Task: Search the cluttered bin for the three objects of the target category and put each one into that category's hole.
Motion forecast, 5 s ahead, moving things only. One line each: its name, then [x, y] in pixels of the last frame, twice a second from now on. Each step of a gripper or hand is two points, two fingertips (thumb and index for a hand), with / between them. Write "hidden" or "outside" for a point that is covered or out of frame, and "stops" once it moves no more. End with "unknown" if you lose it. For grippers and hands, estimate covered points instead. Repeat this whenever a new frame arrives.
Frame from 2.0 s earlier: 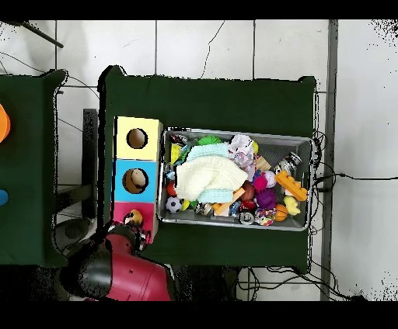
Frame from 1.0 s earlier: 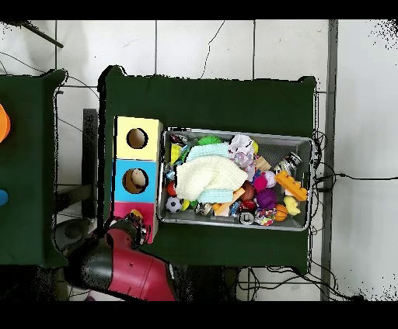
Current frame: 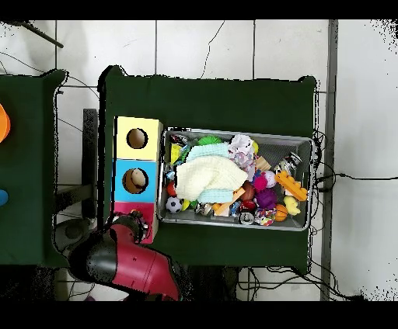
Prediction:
gripper: [142, 212]/[142, 212] [142, 210]/[142, 210] [142, 208]/[142, 208] [142, 208]/[142, 208] [141, 207]/[141, 207] [138, 209]/[138, 209] [133, 215]/[133, 215] [133, 215]/[133, 215] [133, 215]/[133, 215] [137, 213]/[137, 213] [139, 214]/[139, 214]

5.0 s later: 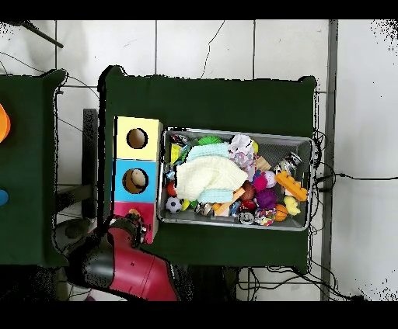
small tan plush animal: [133, 219] [133, 219] [133, 220] [133, 220] [132, 222] [129, 227] [131, 222] stops
robot hand: [127, 216]/[138, 218] [127, 216]/[138, 217] [127, 216]/[139, 217] [127, 216]/[139, 217] [126, 219]/[138, 221] [119, 231]/[131, 235] [114, 237]/[128, 239] [113, 238]/[127, 240] [113, 238]/[127, 240] [112, 238]/[127, 240] [107, 240]/[126, 241]
gripper: [139, 214]/[139, 214] [141, 214]/[141, 214] [143, 213]/[143, 213] [142, 214]/[142, 214] [141, 215]/[141, 215] [131, 228]/[131, 228] [129, 236]/[129, 236] stops

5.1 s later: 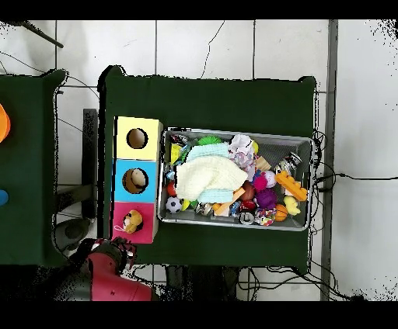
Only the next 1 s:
robot hand: [106, 241]/[126, 241] [95, 243]/[118, 243] [98, 237]/[121, 240]

